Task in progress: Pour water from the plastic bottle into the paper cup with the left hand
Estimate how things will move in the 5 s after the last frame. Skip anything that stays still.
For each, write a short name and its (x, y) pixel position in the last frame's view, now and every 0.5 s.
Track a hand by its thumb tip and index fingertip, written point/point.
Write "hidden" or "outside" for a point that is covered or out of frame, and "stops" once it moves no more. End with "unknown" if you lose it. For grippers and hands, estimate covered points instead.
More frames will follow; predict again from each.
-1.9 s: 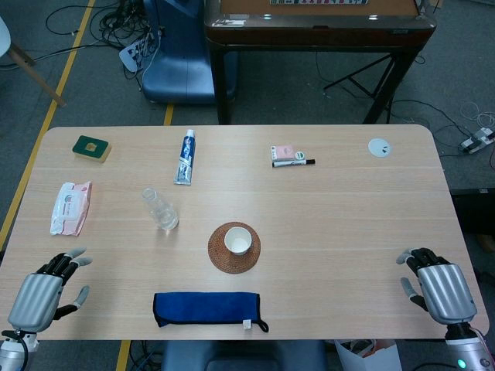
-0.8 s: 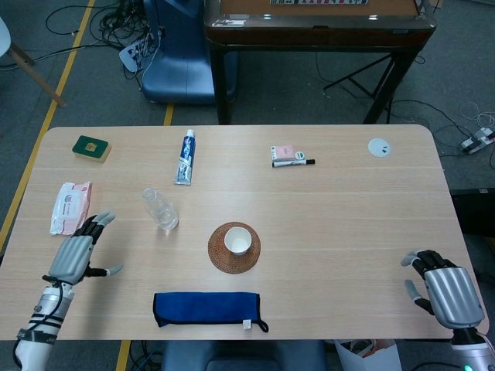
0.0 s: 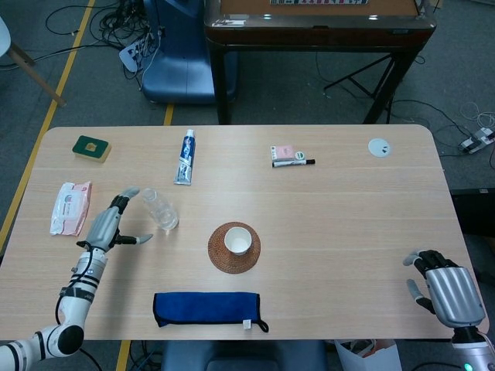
clear plastic bottle: (161, 210) (161, 210) (161, 210) (161, 210) (162, 210) (162, 213) (162, 216) (167, 224) (171, 233) (183, 235) (184, 235)
left hand: (152, 235)/(139, 190) (166, 225)/(150, 184) (172, 222)/(154, 182) (175, 219)/(158, 184) (176, 219)/(162, 188) (177, 219)/(166, 200) (178, 220)/(167, 206) (183, 232)/(173, 216) (183, 242)/(178, 223) (188, 245)/(186, 225) (186, 244)/(189, 225)

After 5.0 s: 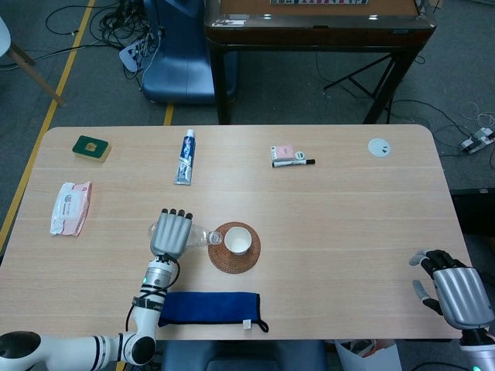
clear plastic bottle: (184, 235) (182, 233) (185, 233) (189, 233) (190, 232) (190, 230) (188, 227) (186, 227) (186, 226) (189, 227) (192, 227)
left hand: (186, 244)/(189, 225) (185, 243)/(187, 223) (188, 242)/(192, 224) (192, 242)/(197, 224) (193, 241)/(199, 224) (193, 240)/(200, 223) (191, 239)/(198, 221) (190, 238)/(197, 220) (190, 238)/(197, 220) (192, 239)/(199, 221) (194, 239)/(201, 222)

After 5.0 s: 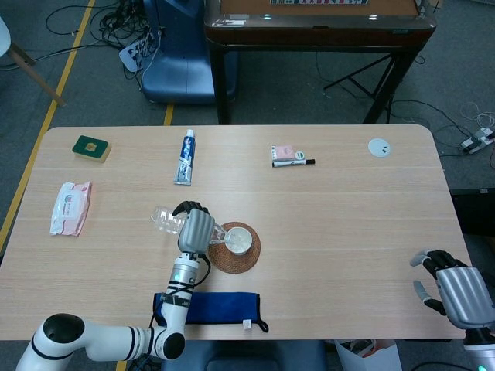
clear plastic bottle: (192, 227) (189, 224) (189, 222) (187, 220) (186, 220) (186, 218) (188, 218) (187, 220) (190, 227) (196, 232) (193, 219)
left hand: (194, 239)/(201, 222) (192, 237)/(200, 220) (192, 235)/(200, 218) (191, 233)/(200, 216) (190, 233)/(200, 216) (190, 233)/(199, 216) (192, 233)/(200, 217) (191, 234)/(200, 217) (194, 238)/(201, 221) (201, 240)/(204, 221) (203, 229)/(196, 206)

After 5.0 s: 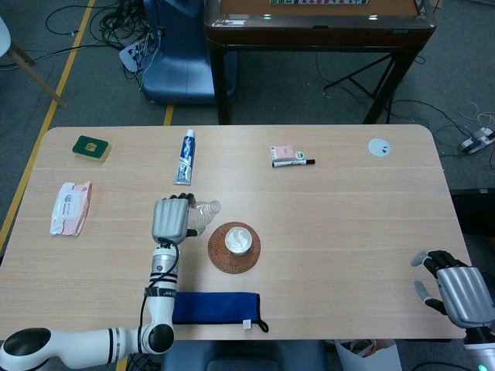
clear plastic bottle: (193, 219) (169, 212) (160, 220) (156, 223) (154, 226) stops
left hand: (203, 229)/(196, 206) (185, 220)/(172, 199) (177, 226)/(164, 208) (172, 227)/(159, 210) (170, 230)/(157, 213) (170, 232)/(157, 214) (169, 233)/(157, 213) (169, 233)/(157, 208) (168, 233)/(155, 205) (167, 235)/(149, 200) (165, 237)/(145, 198)

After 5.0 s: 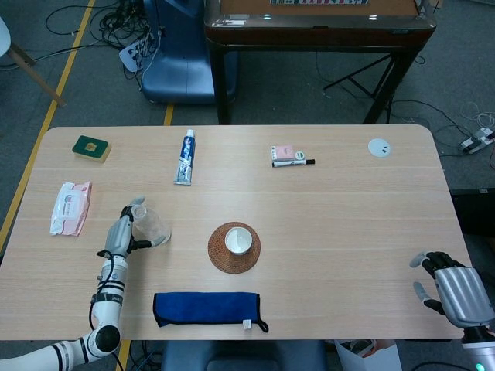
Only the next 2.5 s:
left hand: (165, 237)/(145, 198) (160, 236)/(138, 198) (151, 239)/(129, 200) (141, 253)/(125, 208) (109, 273)/(101, 226) (101, 300)/(96, 277)

